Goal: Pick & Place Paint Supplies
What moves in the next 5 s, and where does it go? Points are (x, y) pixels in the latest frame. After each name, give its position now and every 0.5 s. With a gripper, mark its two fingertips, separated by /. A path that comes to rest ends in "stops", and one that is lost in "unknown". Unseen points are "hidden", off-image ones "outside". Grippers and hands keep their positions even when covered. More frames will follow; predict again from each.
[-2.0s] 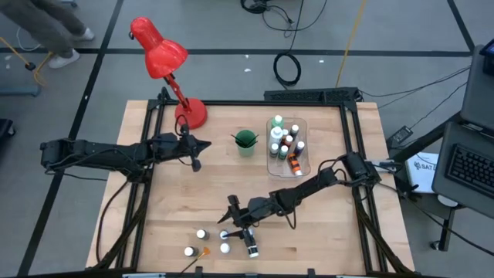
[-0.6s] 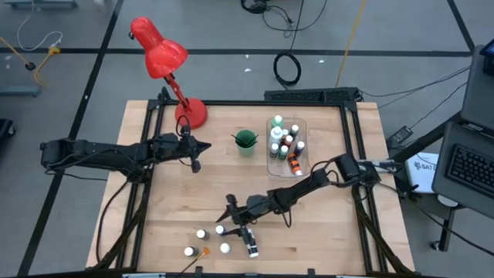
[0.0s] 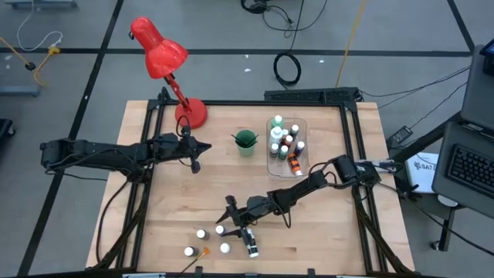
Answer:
purple paint bottle with white cap: (222, 230) (227, 220) (255, 194) (283, 164) (279, 157) (278, 158) (278, 157) (282, 163) (285, 165) (286, 163) (287, 159)
robot's right gripper: (220, 235)/(216, 223) (218, 232)/(216, 227) (232, 220)/(231, 213) (279, 162)/(282, 156) (273, 155)/(275, 150) (273, 155)/(274, 150) (273, 156)/(275, 151) (277, 166)/(277, 160) (284, 161)/(285, 156) (281, 164)/(280, 158) (284, 156)/(283, 151)

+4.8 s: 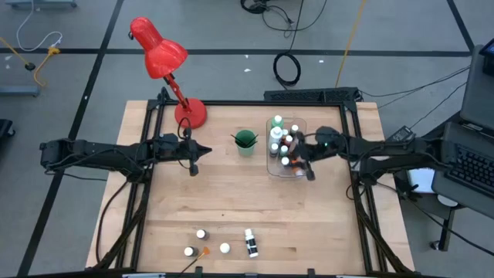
purple paint bottle with white cap: (286, 163) (289, 154) (293, 151) (296, 149) (296, 148) (296, 148) (296, 148) (296, 148) (296, 149) stops
robot's right gripper: (283, 163)/(282, 158) (286, 151)/(286, 146) (291, 149)/(292, 144) (290, 147)/(292, 140) (285, 147)/(286, 138) (288, 179)/(289, 169) (302, 184)/(301, 174) (306, 176)/(306, 169) (302, 176)/(302, 176) (295, 181)/(295, 180) (295, 186)/(294, 181)

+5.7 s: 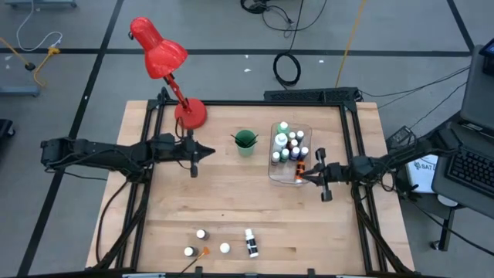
light paint bottle with white cap: (225, 248) (225, 248) (225, 248) (225, 248) (225, 248) (225, 248) (225, 248) (225, 247) (235, 227) (261, 188) (285, 165)
robot's left gripper: (215, 151)/(215, 152) (217, 165)/(217, 167) (218, 181)/(218, 181) (215, 202)/(215, 202) (224, 234)/(221, 244) (230, 240)/(223, 259) (228, 242)/(222, 258) (230, 241)/(225, 255) (232, 238)/(230, 244) (267, 165)/(267, 170) (293, 158)/(293, 163)

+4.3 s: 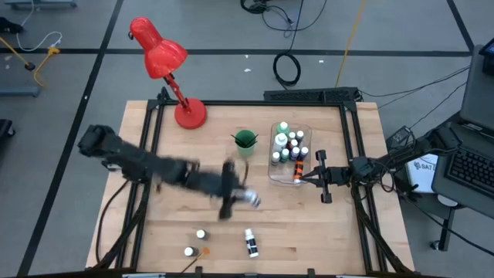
light paint bottle with white cap: (252, 198) (275, 175) (291, 159) stops
robot's left gripper: (251, 194)/(250, 199) (289, 159)/(290, 164) (290, 156)/(291, 160) (289, 156)/(291, 161) (291, 156)/(293, 167) (263, 160)/(265, 175) (202, 205)/(202, 215) (200, 230)/(199, 241) (202, 223)/(202, 238) (200, 227)/(199, 238) (201, 227)/(201, 237)

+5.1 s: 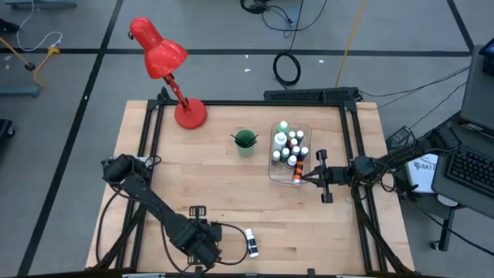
brown paint bottle with white cap: hidden hidden (269, 164) hidden hidden hidden (279, 165) stops
robot's left gripper: (201, 228)/(201, 237) (220, 213)/(219, 218) (267, 157)/(267, 162) (273, 159)/(274, 164) (273, 157)/(274, 162) (274, 157)/(276, 165) (269, 154)/(270, 163) (214, 180)/(214, 184) (188, 235)/(188, 235) (189, 243)/(188, 247) (194, 245)/(186, 263)

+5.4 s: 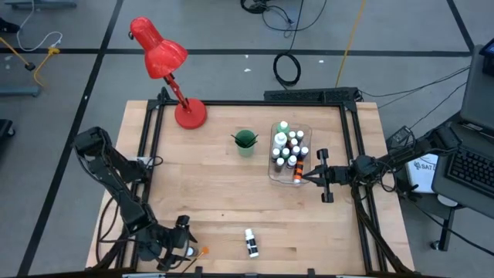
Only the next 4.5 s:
dark grey paint bottle with white cap: (191, 252) (192, 250) (214, 220) (255, 184) (287, 170) stops
robot's left gripper: (197, 244)/(190, 262) (196, 248)/(192, 257) (217, 230)/(215, 236) (263, 179)/(263, 185) (292, 163)/(293, 169) (292, 164)/(292, 169) (289, 161)/(290, 174) (249, 175)/(247, 194) (238, 209)/(233, 221) (253, 223)/(242, 233)

